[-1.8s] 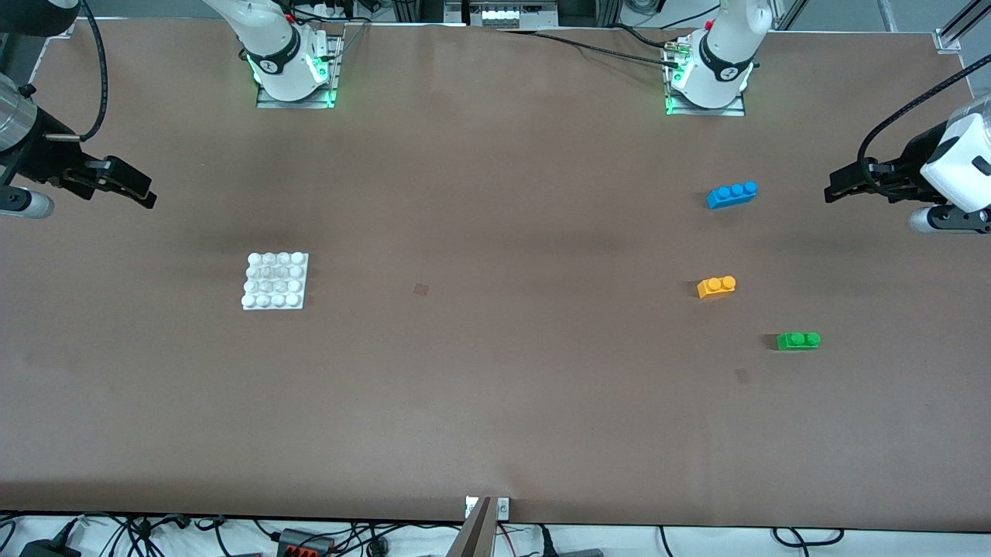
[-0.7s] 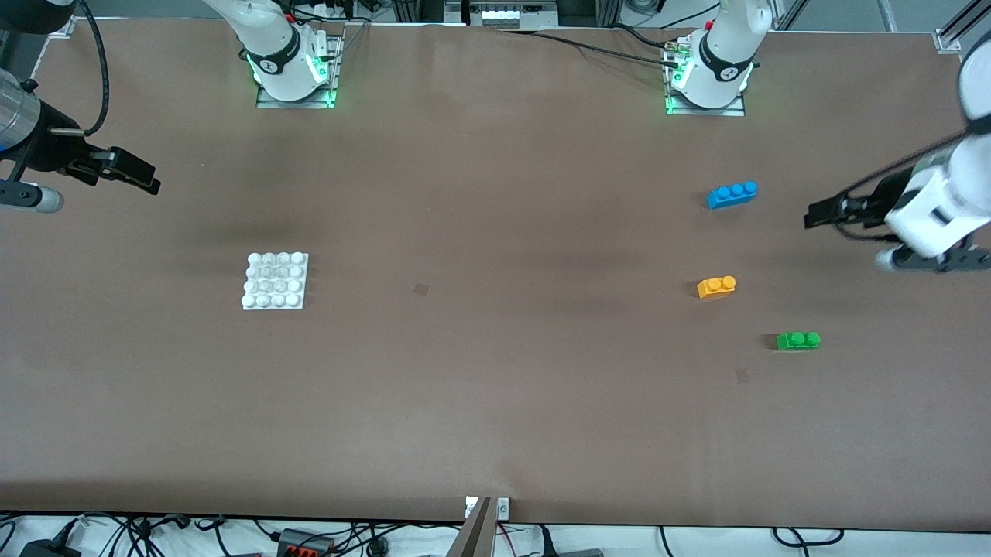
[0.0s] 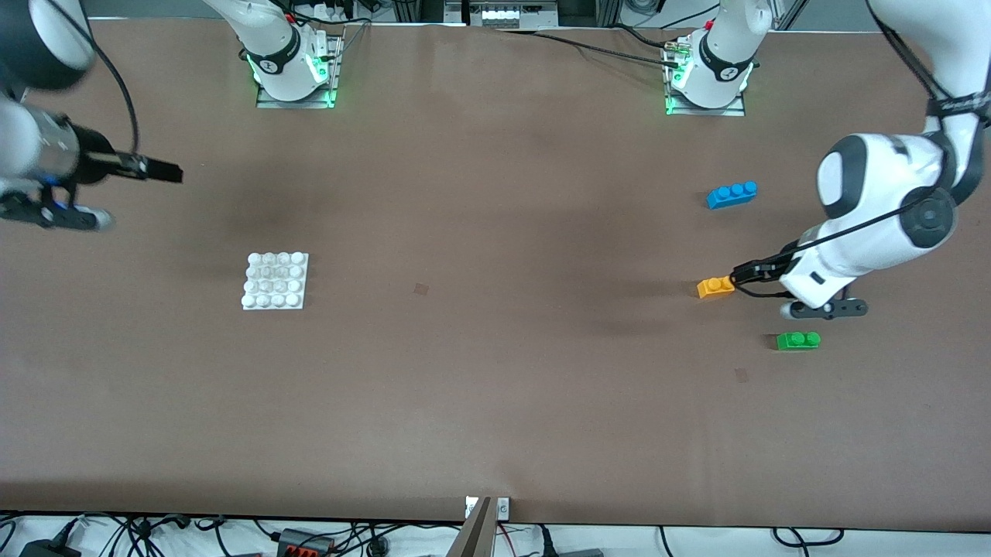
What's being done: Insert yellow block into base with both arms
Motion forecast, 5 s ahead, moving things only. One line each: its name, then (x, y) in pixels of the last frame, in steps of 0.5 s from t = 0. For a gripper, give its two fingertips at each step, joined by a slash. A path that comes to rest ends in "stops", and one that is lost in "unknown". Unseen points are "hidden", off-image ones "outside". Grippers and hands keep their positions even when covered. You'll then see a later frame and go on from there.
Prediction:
white studded base: (276, 282) (276, 282) (276, 282) (276, 282) (278, 282) (287, 281) (306, 279) (365, 277) (419, 283) (454, 278) (488, 272)
robot's left gripper: (739, 280)/(783, 278) (716, 291)/(757, 290) (709, 294)/(749, 293) (705, 294)/(743, 292) (699, 290)/(738, 289) (694, 288)/(733, 288) (699, 288)/(738, 289) (699, 288)/(736, 289) (702, 289)/(729, 290) (701, 289)/(729, 290) (695, 280)/(724, 282)
robot's right gripper: (123, 167)/(177, 175) (191, 249)/(235, 253) (210, 275)/(250, 275) (239, 277)/(276, 277) (244, 276)/(277, 276) (250, 276)/(272, 276) (274, 275)/(296, 273) (335, 271)/(353, 269) (390, 276)/(409, 276) (440, 266)/(460, 264) (472, 264)/(492, 260)

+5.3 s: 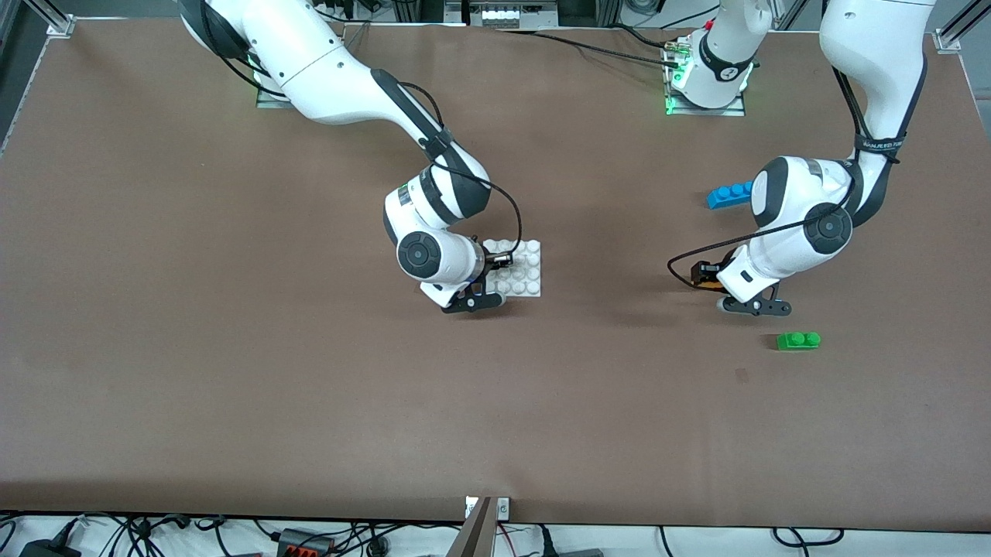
yellow block: (711, 280) (687, 274) hidden hidden hidden hidden hidden hidden (514, 258) stops
robot's left gripper: (696, 281)/(725, 284) (671, 278)/(703, 280) (613, 282)/(644, 287) (573, 284)/(604, 287) (532, 264)/(562, 267) (507, 264)/(537, 264) (494, 265)/(524, 264) stops
robot's right gripper: (482, 266)/(504, 262) (432, 267)/(472, 261) (253, 269)/(306, 266) (89, 230)/(148, 222) (65, 204)/(124, 196) (59, 193)/(113, 188) (77, 192)/(133, 195) stops

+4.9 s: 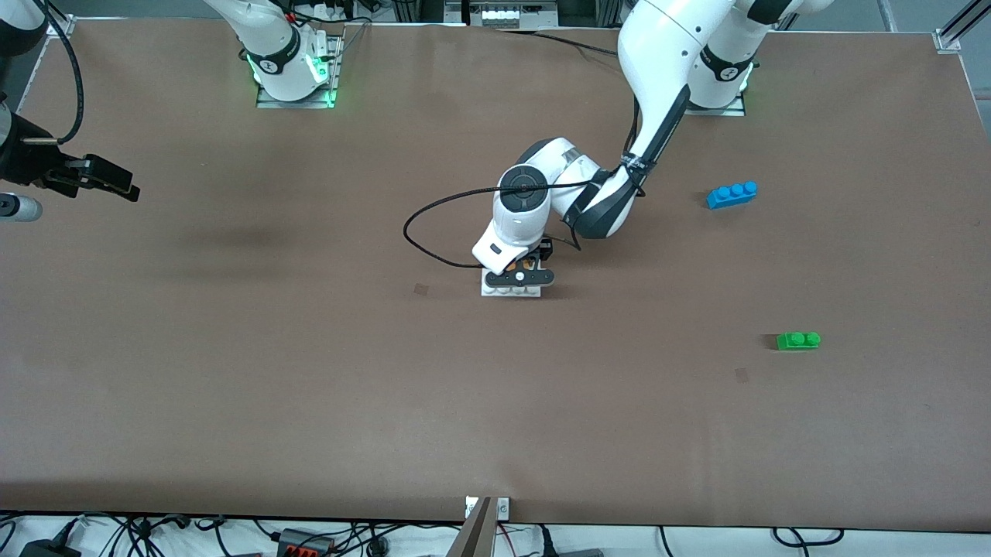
robot's left gripper: (498, 263)/(527, 262) (497, 262)/(526, 261) (496, 262)/(525, 262) (496, 254)/(524, 254) (495, 254)/(524, 253) (495, 253)/(523, 252) (495, 253)/(523, 252) (495, 253)/(523, 253) (489, 253)/(529, 252) (517, 264)/(561, 259) (622, 264)/(670, 253)

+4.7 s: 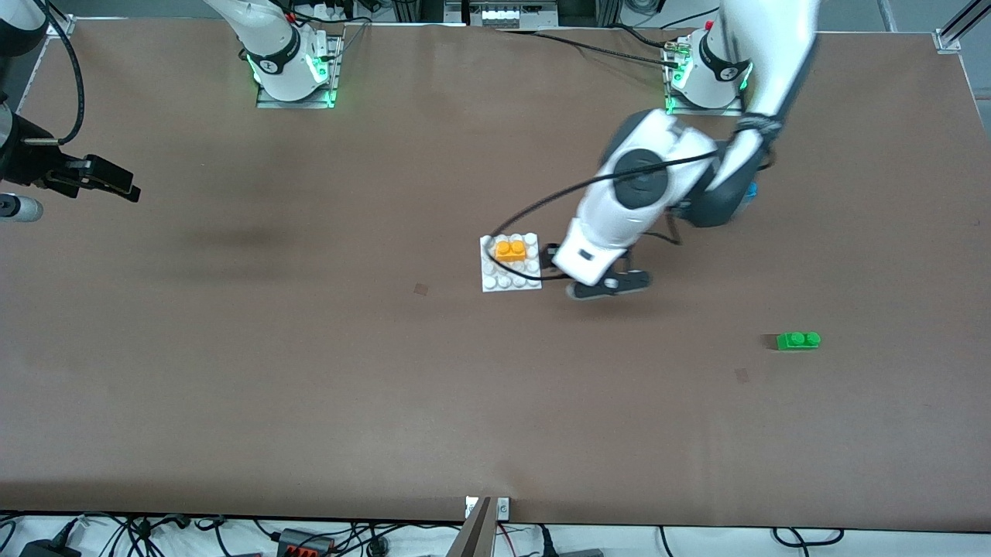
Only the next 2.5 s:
robot's left gripper: (551, 266)/(596, 259) (674, 248)/(725, 235) (758, 222)/(816, 213) (784, 234)/(843, 234) (802, 235)/(860, 237) (817, 231)/(877, 233)
robot's right gripper: (79, 193)/(135, 196) (44, 200)/(104, 205) stops

